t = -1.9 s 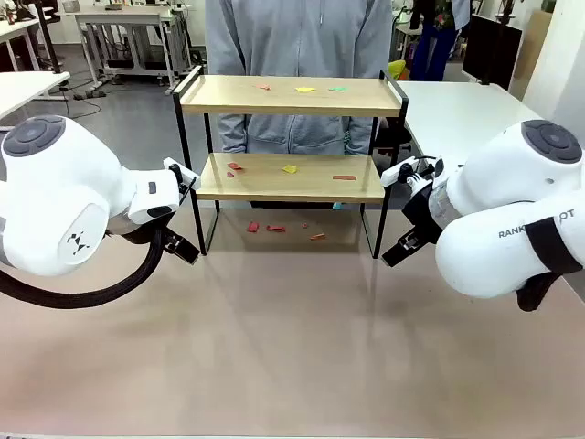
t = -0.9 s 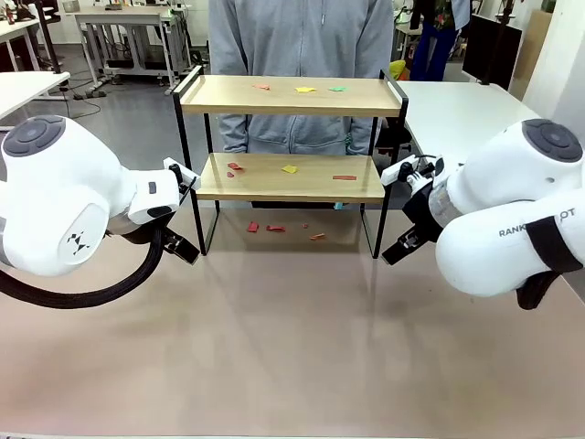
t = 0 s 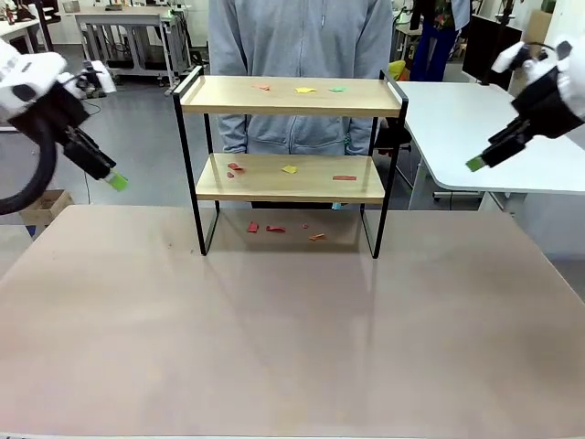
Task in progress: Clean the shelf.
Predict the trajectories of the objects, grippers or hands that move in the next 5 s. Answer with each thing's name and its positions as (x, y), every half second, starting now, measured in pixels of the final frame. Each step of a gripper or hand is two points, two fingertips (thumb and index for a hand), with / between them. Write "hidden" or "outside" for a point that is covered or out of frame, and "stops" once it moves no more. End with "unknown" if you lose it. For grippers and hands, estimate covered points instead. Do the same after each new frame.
turquoise microfiber duster: (342, 170) (342, 170) (342, 170) (342, 170) (342, 170) (344, 170) (344, 169) (345, 168) (441, 94) stops
human hand on the right: outside outside outside outside outside outside outside outside (449, 82)/(455, 102) (459, 89)/(468, 100) (457, 90)/(466, 101)
robot's left gripper: (124, 182)/(115, 163) (105, 191)/(110, 171) (105, 189)/(110, 169) (105, 186)/(116, 171) (99, 180)/(114, 161) (95, 174)/(112, 152) (90, 171)/(106, 148) stops
robot's right gripper: (494, 145)/(473, 165) (504, 157)/(499, 179) (504, 158)/(499, 180) (499, 158)/(498, 175) (501, 156)/(508, 168) (505, 153)/(514, 165) (510, 147)/(519, 159) stops

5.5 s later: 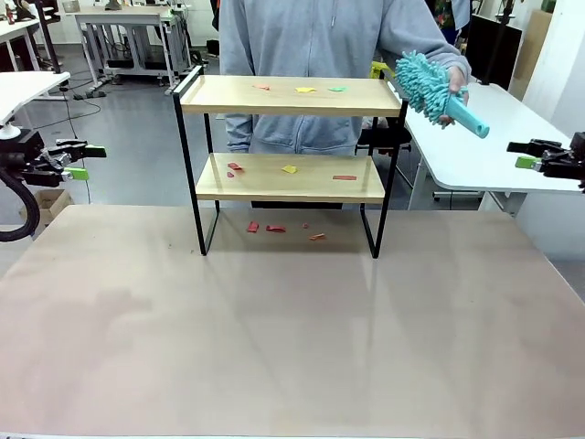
turquoise microfiber duster: (439, 92) (432, 95) (431, 92) (431, 92) (431, 92) (431, 93) (430, 94) (428, 96) (427, 97) (428, 96) (431, 100)
human hand on the right: (454, 91)/(463, 102) (449, 94)/(458, 104) (448, 91)/(458, 102) (448, 91)/(458, 102) (448, 91)/(458, 102) (447, 91)/(457, 102) (445, 93)/(455, 104) (444, 94)/(453, 105) (443, 96)/(452, 106) (443, 95)/(452, 106) (448, 92)/(449, 114)
robot's right gripper: (512, 145)/(521, 157) (556, 82)/(560, 88) (583, 32)/(563, 40) (565, 57)/(533, 69) (574, 49)/(542, 61) (546, 63)/(503, 71) (510, 95)/(466, 100) (492, 123)/(450, 128) (475, 131)/(454, 134) (473, 133)/(456, 135) (470, 135)/(464, 136)

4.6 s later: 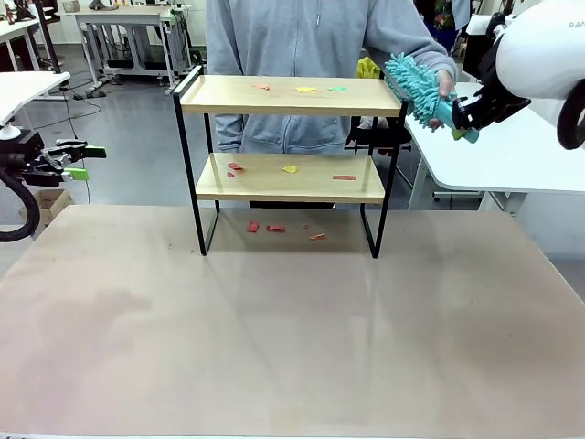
turquoise microfiber duster: (428, 96) (431, 101) (435, 110) (435, 112) (459, 118) (514, 131) (523, 179) (494, 239) (466, 299) stops
human hand on the right: (443, 95)/(452, 106) (449, 91)/(448, 116) (455, 142)/(452, 158) outside outside outside outside outside outside outside outside
robot's right gripper: (471, 134)/(458, 135) (472, 136)/(466, 137) (473, 140)/(467, 141) (473, 140)/(466, 141) (512, 128)/(506, 129) outside outside outside outside stops

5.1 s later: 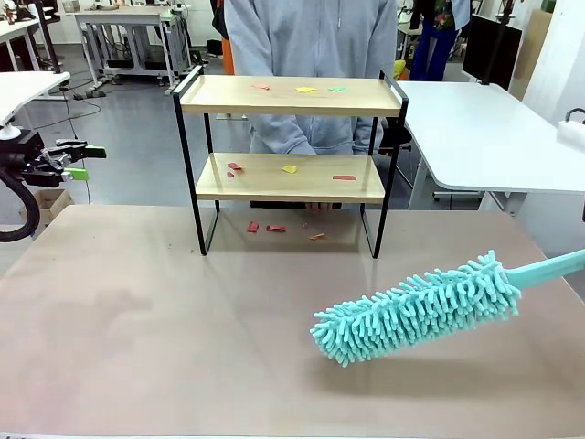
turquoise microfiber duster: (468, 296) (468, 296) (466, 294) (453, 285) (361, 224) (330, 230) (313, 248) (294, 242) (275, 237) (262, 233) (254, 229)
robot's right gripper: outside outside outside (571, 259)/(576, 264) (447, 233)/(444, 235) (420, 245)/(417, 248) (385, 266)/(381, 268) (346, 263)/(340, 265) (304, 262)/(297, 262) (302, 264)/(296, 264) (280, 263)/(273, 262)

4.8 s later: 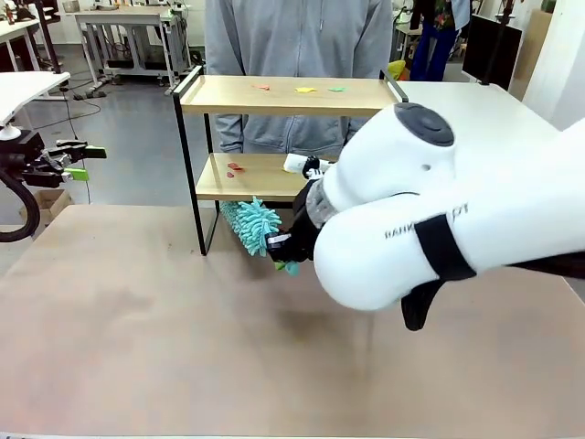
turquoise microfiber duster: (258, 232) (248, 223) (240, 222) (235, 227) (230, 231) (239, 235) (258, 237) (283, 240) (321, 242) (354, 239) (369, 235)
robot's right gripper: (288, 265)/(282, 265) (266, 258)/(259, 257) (253, 255)/(247, 255) (241, 266)/(235, 265) (236, 276)/(230, 275) (239, 276)/(233, 276) (261, 284)/(254, 283) (289, 285)/(282, 284) (327, 292)/(320, 290) (372, 287)/(365, 285) (384, 280)/(377, 278)

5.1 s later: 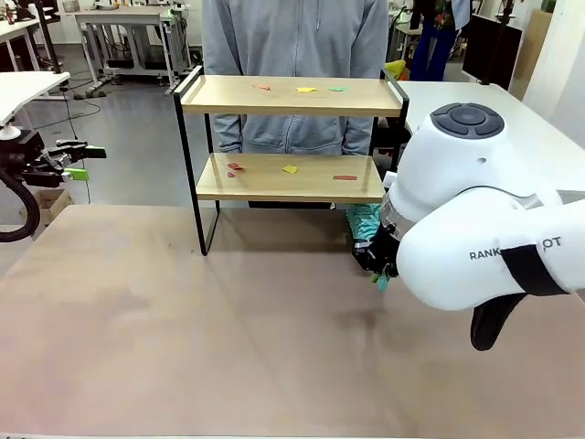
turquoise microfiber duster: (369, 236) (365, 228) (361, 222) (333, 229) (329, 233) (396, 266) (484, 323) (519, 346) stops
human hand on the left: outside outside outside outside outside outside outside outside outside (265, 157)/(259, 166) (278, 84)/(271, 95)
robot's right gripper: (385, 280)/(379, 278) (379, 267)/(372, 266) (379, 254)/(372, 253) (369, 253)/(363, 253) (394, 252)/(390, 254) (492, 278)/(491, 280) outside outside stops

